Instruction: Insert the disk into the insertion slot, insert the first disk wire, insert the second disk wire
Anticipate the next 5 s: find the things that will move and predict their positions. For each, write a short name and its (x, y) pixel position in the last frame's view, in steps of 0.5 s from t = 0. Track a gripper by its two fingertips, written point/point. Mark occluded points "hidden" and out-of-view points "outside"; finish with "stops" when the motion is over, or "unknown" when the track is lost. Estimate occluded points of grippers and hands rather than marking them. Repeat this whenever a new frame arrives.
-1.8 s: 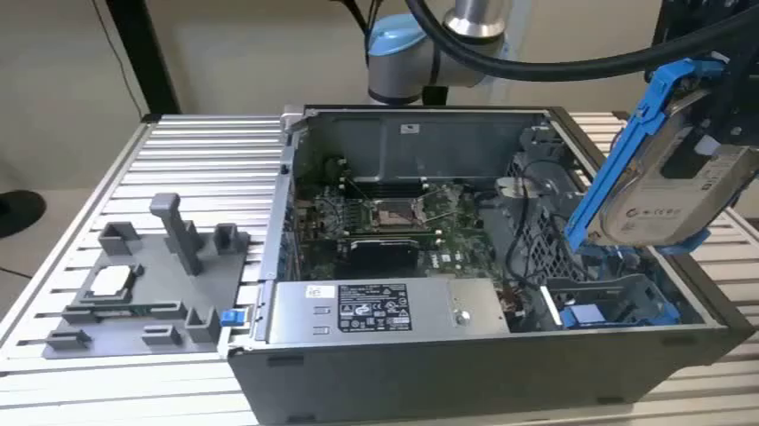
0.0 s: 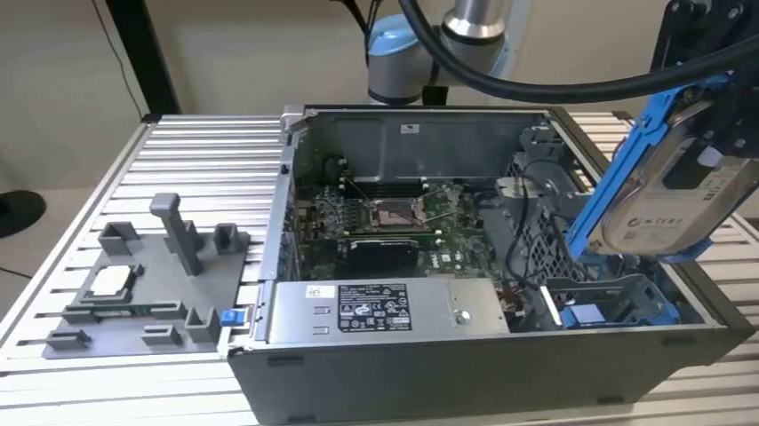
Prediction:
hard disk in blue caddy: (674, 174) (673, 177) (672, 180) (670, 183) (668, 188) (665, 192) (663, 196) (659, 202) (656, 208) (653, 213) (651, 218)
gripper: (663, 174)/(663, 174) (662, 177)/(662, 177) (661, 180)/(661, 180) (659, 183)/(659, 183) (657, 186)/(657, 186) (655, 189)/(655, 189) (652, 194)/(652, 194) (648, 201)/(648, 201) (644, 207)/(644, 207) (642, 212)/(642, 212) (640, 216)/(640, 216)

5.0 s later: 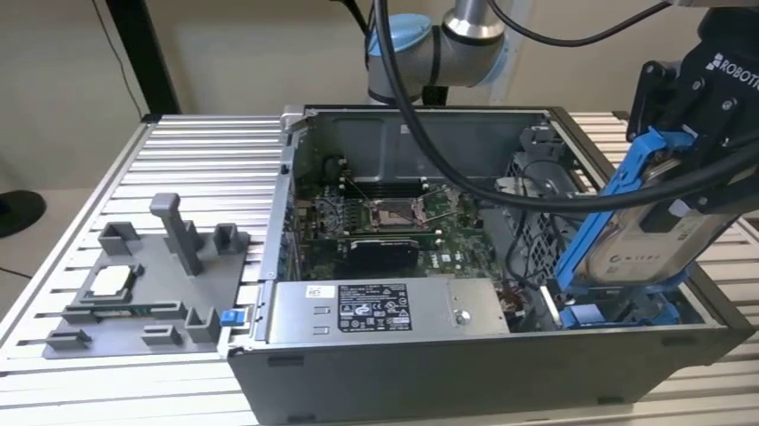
hard disk in blue caddy: (651, 218) (650, 220) (650, 220) (649, 220) (646, 221) (649, 221) (653, 220) (665, 220) (675, 220) stops
gripper: (640, 216)/(640, 216) (639, 218)/(639, 218) (639, 218)/(639, 218) (639, 219)/(639, 219) (635, 219)/(635, 219) (631, 217)/(631, 217) (642, 217)/(642, 217) (653, 217)/(653, 217) (663, 217)/(663, 217) (671, 217)/(671, 217) (673, 217)/(673, 217)

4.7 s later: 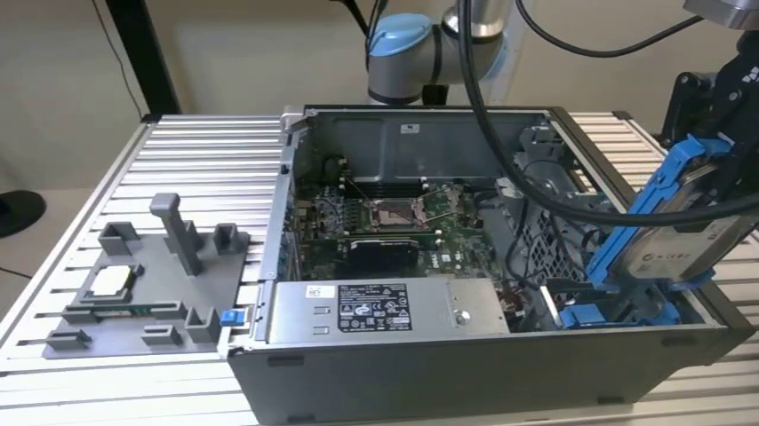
hard disk in blue caddy: (685, 221) (676, 223) (667, 226) (658, 228) (649, 230) (644, 232) (641, 234) (639, 236) (636, 239) (634, 241) (630, 247)
gripper: (673, 217)/(673, 217) (671, 217)/(671, 217) (656, 218)/(656, 218) (645, 221)/(645, 221) (638, 226)/(638, 226) (630, 233)/(630, 233) (628, 236)/(628, 236) (627, 235)/(627, 235) (625, 234)/(625, 234) (622, 238)/(622, 238) (617, 244)/(617, 244)

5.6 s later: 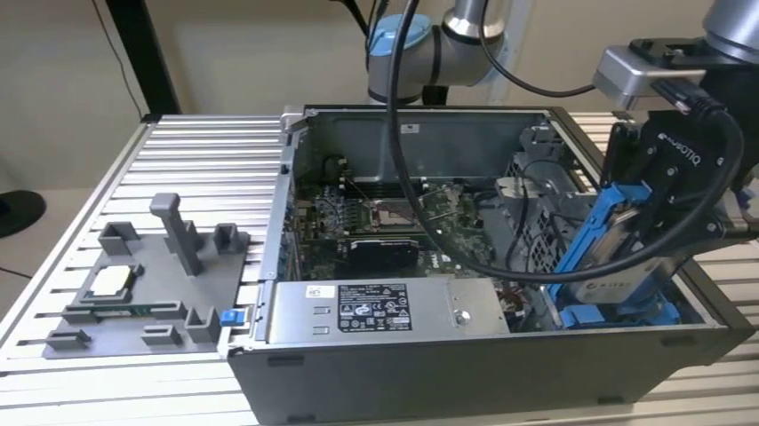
hard disk in blue caddy: (625, 254) (621, 261) (616, 270) (607, 282) (598, 293) (590, 305) stops
gripper: (610, 251)/(610, 251) (605, 258)/(605, 258) (604, 259)/(604, 259) (604, 259)/(604, 259) (589, 217)/(637, 289) (589, 217)/(636, 289) (589, 217)/(636, 289) (589, 217)/(636, 289) (591, 214)/(638, 286) (596, 205)/(646, 277) (601, 196)/(653, 268)

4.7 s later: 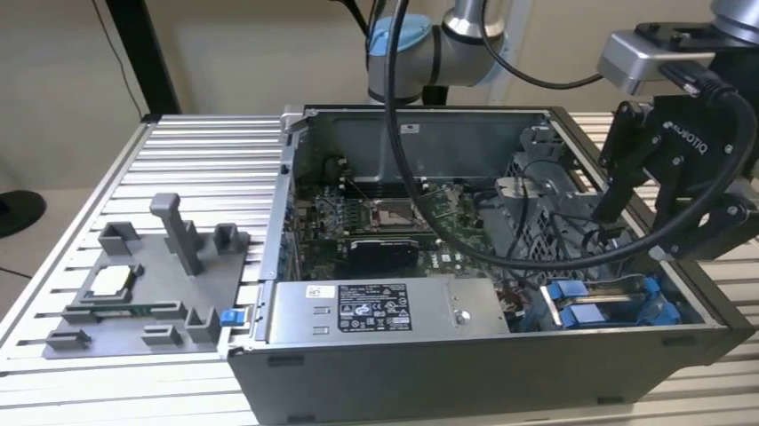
gripper: (599, 200)/(650, 273) (600, 194)/(652, 266) (599, 192)/(650, 262) (597, 195)/(646, 264) (595, 198)/(646, 267) (593, 200)/(648, 268) (591, 198)/(647, 266) (591, 199)/(646, 267) (608, 235)/(608, 235) stops

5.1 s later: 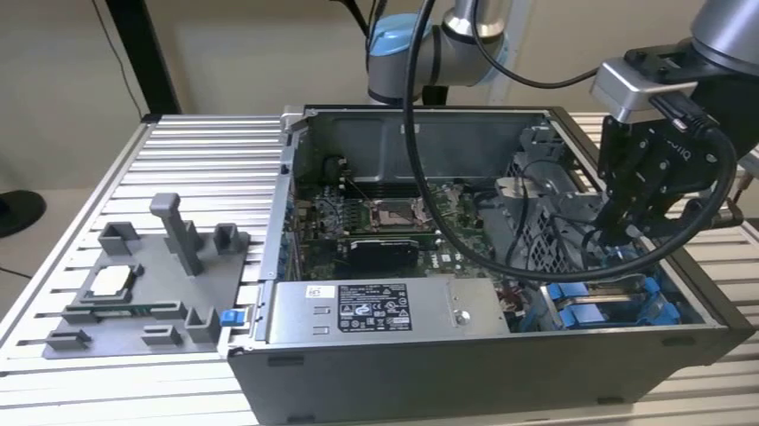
black disk wire with connector: (575, 228) (575, 228) (575, 228) (576, 229) (576, 231) (577, 235) (578, 238) (582, 241) (588, 240) stops
gripper: (607, 233)/(607, 233) (607, 233)/(607, 233) (607, 233)/(607, 233) (608, 234)/(608, 234) (609, 238)/(609, 238) (609, 245)/(609, 245) (610, 252)/(610, 252) (612, 258)/(612, 258) (621, 260)/(621, 260) stops

